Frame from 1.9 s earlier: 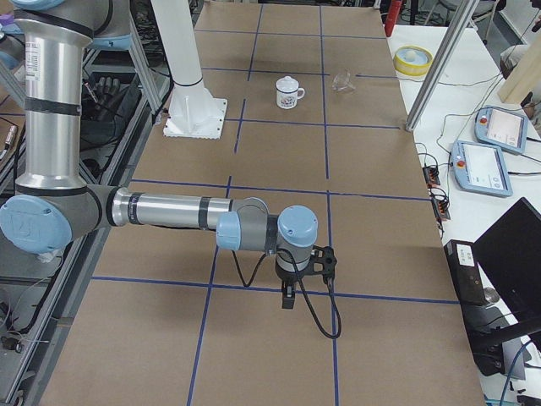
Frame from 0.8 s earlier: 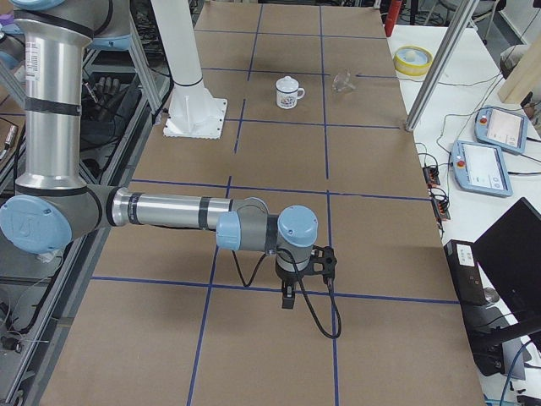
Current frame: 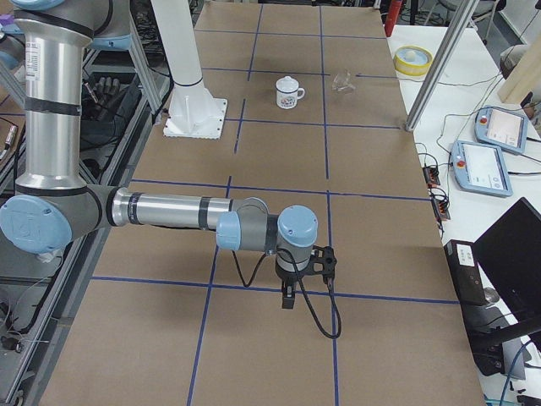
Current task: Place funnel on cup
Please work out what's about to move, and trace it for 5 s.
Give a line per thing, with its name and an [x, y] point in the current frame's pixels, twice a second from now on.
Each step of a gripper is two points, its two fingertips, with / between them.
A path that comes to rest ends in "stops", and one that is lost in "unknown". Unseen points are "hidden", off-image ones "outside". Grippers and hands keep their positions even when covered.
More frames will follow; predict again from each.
white cup lid: [287, 83] [287, 83] [287, 83] [287, 83] [287, 83] [287, 83] [287, 82] [287, 81] [287, 80] [292, 68] [294, 68]
right gripper: outside outside outside [304, 56]/[304, 51] [298, 66]/[298, 62] [292, 76]/[293, 72] [289, 80]/[290, 76] [289, 78]/[289, 75] [288, 76]/[289, 74] [292, 65]/[293, 62] [294, 65]/[295, 62]

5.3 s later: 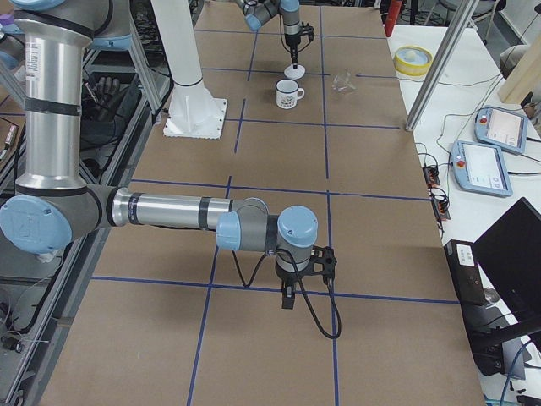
clear funnel: [342, 82] [342, 82] [342, 82] [342, 82] [342, 82] [342, 82] [341, 71] [340, 61] [325, 59] [299, 66] [281, 71]
right gripper: [295, 69]/[295, 66] [305, 68]/[304, 64] [314, 67]/[313, 63] [323, 67]/[323, 63] [331, 74]/[338, 70] [338, 79]/[352, 76] [340, 68]/[350, 65] [342, 57]/[348, 55] [329, 57]/[331, 55] [303, 66]/[303, 63] [285, 74]/[284, 70]

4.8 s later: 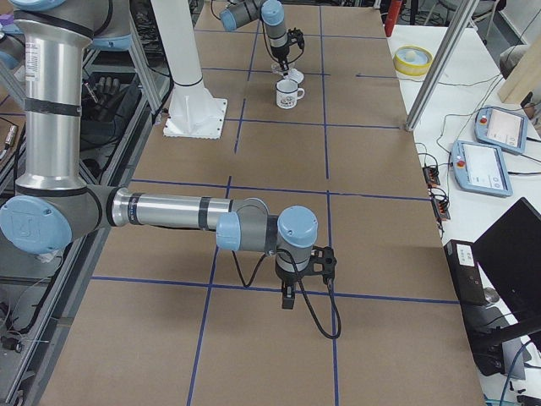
clear funnel: [281, 70] [281, 73] [283, 78] [285, 82] stops
right gripper: [286, 73]/[284, 69] [285, 76]/[283, 72] [286, 80]/[285, 77] [287, 83]/[286, 80] [291, 78]/[290, 73] [307, 50]/[306, 46] [314, 33]/[313, 29] [321, 16]/[320, 12] outside outside outside

